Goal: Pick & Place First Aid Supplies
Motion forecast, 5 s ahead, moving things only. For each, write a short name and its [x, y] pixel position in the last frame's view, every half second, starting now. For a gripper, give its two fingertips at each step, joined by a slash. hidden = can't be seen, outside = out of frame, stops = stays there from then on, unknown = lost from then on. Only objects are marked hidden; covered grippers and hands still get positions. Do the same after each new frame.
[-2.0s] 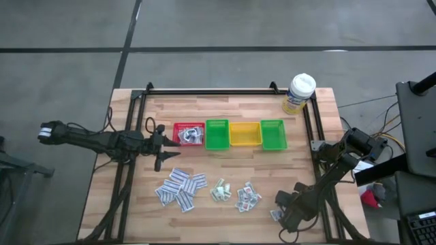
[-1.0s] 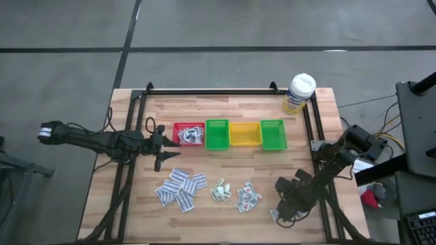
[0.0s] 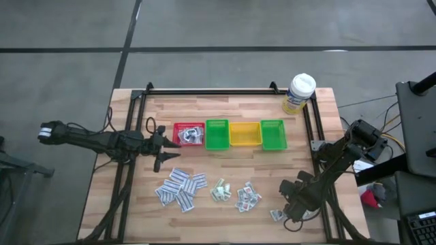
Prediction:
small gray-and-white packet: hidden hidden hidden hidden [253, 159] [246, 152] [238, 144] stops
robot's left gripper: [180, 147]/[180, 154] [180, 147]/[180, 154] [180, 147]/[180, 154] [183, 148]/[182, 155] [192, 150]/[191, 157] [199, 150]/[198, 157] [210, 149]/[210, 156] [224, 142]/[225, 150] [231, 139]/[233, 147] [234, 137]/[236, 145] [236, 143]/[236, 144]
robot's right gripper: [292, 197]/[295, 192] [292, 196]/[293, 193] [293, 195]/[293, 194] [277, 184]/[277, 184] [259, 162]/[259, 162] [247, 151]/[247, 151] [239, 144]/[239, 144] stops

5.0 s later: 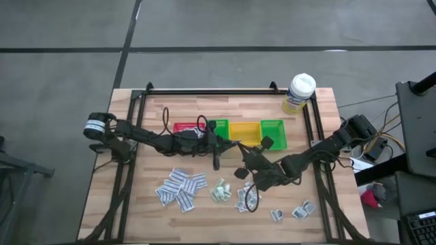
small gray-and-white packet: [237, 142] [237, 143] [218, 136] [208, 133] [201, 133] [193, 132] stops
robot's left gripper: [236, 143]/[236, 144] [236, 145]/[236, 145] [220, 138]/[220, 138] [192, 130]/[192, 130] [191, 137]/[191, 137] [190, 135]/[190, 135] [191, 134]/[191, 134] [189, 129]/[190, 132] [179, 123]/[182, 128] [184, 127]/[185, 133] [187, 140]/[186, 147]
robot's right gripper: [238, 143]/[238, 143] [239, 145]/[239, 145] [244, 145]/[244, 145] [253, 147]/[253, 147] [257, 152]/[257, 152] [260, 152]/[260, 151] [260, 152]/[261, 152] [260, 152]/[260, 152] [260, 152]/[260, 152] [261, 161]/[261, 161] [272, 186]/[272, 186]

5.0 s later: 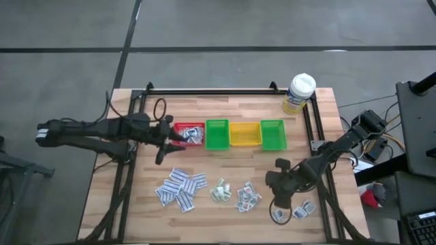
small gray-and-white packet: [300, 213] [300, 213] [300, 213] hidden hidden hidden hidden hidden [279, 196] [269, 195] [253, 195]
robot's left gripper: [187, 140]/[186, 147] [185, 145]/[184, 152] [185, 145]/[183, 152] [185, 145]/[183, 152] [185, 146]/[183, 152] [185, 146]/[183, 153] [185, 146]/[183, 153] [185, 146]/[183, 153] [185, 145]/[184, 152] [193, 147]/[192, 153] [199, 153]/[197, 160]
robot's right gripper: [272, 186]/[272, 186] [286, 201]/[286, 201] [289, 210]/[289, 209] [299, 221]/[300, 216] [301, 224]/[302, 219] [300, 222]/[301, 217] [298, 217]/[299, 215] [299, 214]/[299, 214] [286, 210]/[286, 210] [270, 199]/[270, 199] [252, 199]/[252, 199]

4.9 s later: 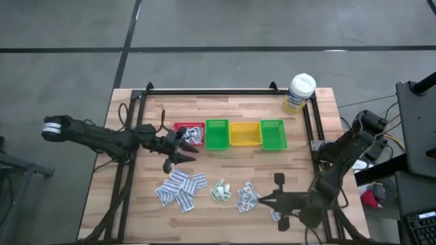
small gray-and-white packet: [257, 197] [239, 188] [233, 185] [233, 186] [233, 185] [231, 181] [230, 178] [227, 169] [219, 152] [205, 140] [195, 132]
robot's left gripper: [199, 152]/[196, 159] [200, 156]/[197, 163] [200, 155]/[197, 163] [220, 163]/[217, 171] [230, 169]/[226, 176] [231, 172]/[227, 179] [230, 174]/[228, 177] [228, 175]/[228, 175] [217, 146]/[217, 146] [196, 129]/[196, 129] [191, 132]/[191, 132]
robot's right gripper: [257, 199]/[257, 199] [236, 189]/[236, 189] [233, 189]/[233, 189] [234, 189]/[234, 189] [234, 189]/[234, 189] [232, 184]/[232, 184] [229, 178]/[229, 178] [229, 177]/[229, 176] [237, 179]/[236, 176] [242, 182]/[241, 180] [247, 191]/[247, 189]

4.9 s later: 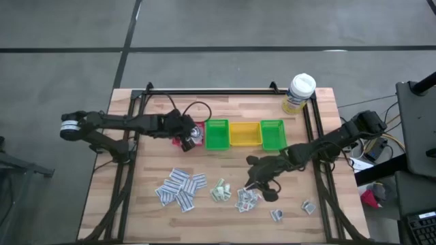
small gray-and-white packet: [196, 132] [192, 134] [188, 136] stops
robot's left gripper: [191, 130]/[191, 130] [189, 134]/[189, 134] [191, 130]/[191, 130] [190, 128]/[191, 128] [185, 130]/[189, 132] [179, 128]/[182, 129] [183, 123]/[184, 127] [180, 129]/[180, 134] [176, 131]/[176, 136] stops
robot's right gripper: [246, 189]/[245, 187] [253, 198]/[252, 196] [254, 199]/[253, 197] [254, 199]/[253, 197] [254, 199]/[253, 197] [254, 199]/[253, 197] [261, 196]/[260, 195] [279, 207]/[279, 206] [283, 210]/[283, 209] [278, 223]/[278, 222] [275, 218]/[276, 217]

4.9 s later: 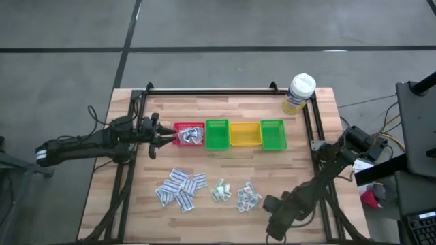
robot's right gripper: [275, 221]/[275, 220] [274, 219]/[274, 217] [274, 219]/[276, 217] [274, 218]/[277, 214] [272, 215]/[275, 212] [274, 212]/[275, 211] [278, 207]/[278, 207] [279, 201]/[279, 201] [279, 207]/[279, 207] [280, 213]/[282, 210] [280, 212]/[282, 207]

